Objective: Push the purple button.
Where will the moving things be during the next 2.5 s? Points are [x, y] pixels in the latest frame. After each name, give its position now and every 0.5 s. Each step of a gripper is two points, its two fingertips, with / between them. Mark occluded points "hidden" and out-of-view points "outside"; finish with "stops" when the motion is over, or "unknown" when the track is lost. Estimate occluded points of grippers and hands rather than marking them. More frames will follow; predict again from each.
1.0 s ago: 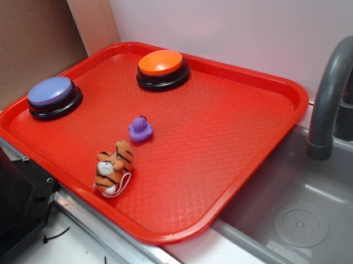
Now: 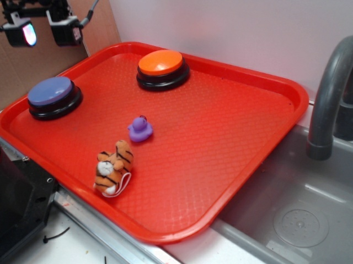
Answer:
robot's right gripper: [33, 45]/[71, 45] [22, 75]/[59, 73] [33, 83]/[70, 83] [38, 85]/[75, 86] [27, 70]/[65, 71] [23, 62]/[61, 63]

